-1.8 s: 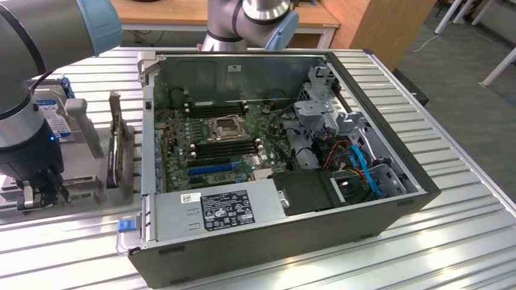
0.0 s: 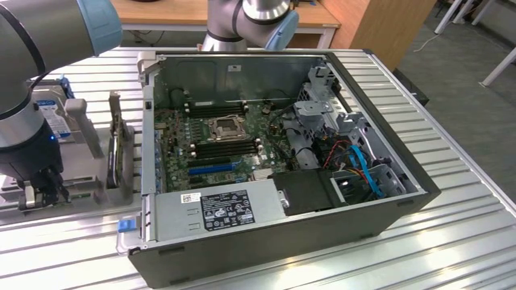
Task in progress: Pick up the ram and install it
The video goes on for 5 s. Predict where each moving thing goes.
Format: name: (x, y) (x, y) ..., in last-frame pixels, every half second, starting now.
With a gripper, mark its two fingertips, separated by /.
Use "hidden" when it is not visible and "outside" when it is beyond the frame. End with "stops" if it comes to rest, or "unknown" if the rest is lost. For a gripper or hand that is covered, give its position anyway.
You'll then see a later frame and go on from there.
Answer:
green RAM stick: (45, 201) (45, 201) (45, 201) (44, 200) (43, 199) (42, 198) (41, 196) (39, 194) (37, 192) (35, 190) (33, 188)
gripper: (66, 199)/(65, 200) (66, 199)/(65, 200) (65, 198)/(65, 199) (65, 198)/(65, 198) (64, 196)/(64, 197) (63, 195)/(63, 196) (62, 193)/(62, 194) (61, 191)/(60, 192) (59, 189)/(59, 190) (59, 187)/(59, 188) (57, 184)/(57, 185)

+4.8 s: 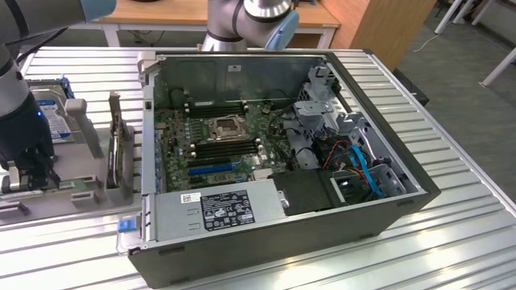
green RAM stick: (34, 189) (32, 187) (30, 184) (27, 181) (25, 178) (23, 176) (20, 172) (17, 168) (14, 164) (11, 161) (8, 158)
gripper: (58, 185)/(58, 186) (56, 183)/(56, 184) (54, 180)/(54, 180) (52, 176)/(52, 177) (50, 173)/(50, 174) (48, 169)/(48, 170) (46, 166)/(46, 167) (44, 163)/(44, 164) (42, 160)/(41, 161) (39, 156)/(39, 157) (37, 152)/(36, 153)

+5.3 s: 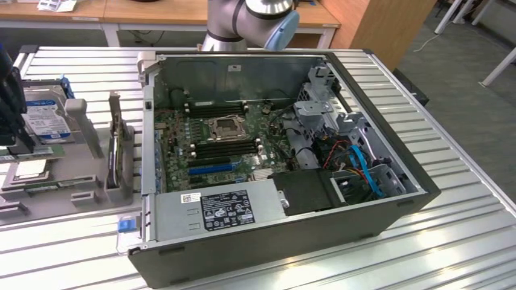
green RAM stick: (6, 155) (3, 151) (1, 146) (1, 142) (1, 137) (0, 133) (0, 128) stops
gripper: (35, 150)/(35, 151) (32, 145)/(32, 146) (29, 140)/(28, 141) (25, 135)/(25, 136) (22, 131)/(22, 132) (19, 127)/(19, 128) (17, 123)/(16, 124) (15, 121)/(15, 122) (15, 120)/(15, 121) (16, 120)/(16, 121) (21, 120)/(21, 121)

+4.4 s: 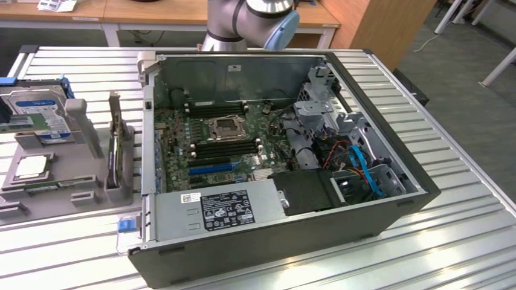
green RAM stick: (0, 126) (0, 125) (1, 125) (2, 124) (9, 124) (17, 124) (25, 123) (34, 123) (42, 122) (50, 121) (57, 120)
gripper: (15, 120)/(15, 121) (20, 120)/(20, 121) (26, 120)/(26, 121) (34, 119)/(33, 120) (42, 119)/(41, 120) (50, 118)/(49, 119) (58, 118)/(58, 119) (66, 117)/(66, 118) (73, 117)/(73, 118) (80, 116)/(80, 117) (88, 116)/(87, 117)

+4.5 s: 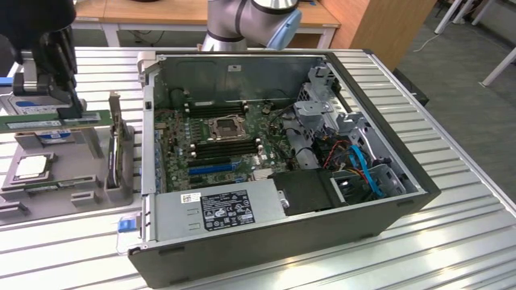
green RAM stick: (50, 121) (57, 120) (64, 120) (71, 119) (79, 119) (88, 118) (97, 118) (106, 117) (114, 117) (123, 116) (134, 115)
gripper: (80, 116)/(80, 117) (88, 116)/(87, 117) (95, 116)/(95, 116) (102, 115)/(102, 116) (109, 115)/(109, 116) (117, 114)/(117, 115) (124, 114)/(124, 115) (133, 113)/(133, 114) (142, 113)/(142, 113) (150, 112)/(150, 113) (159, 111)/(159, 112)

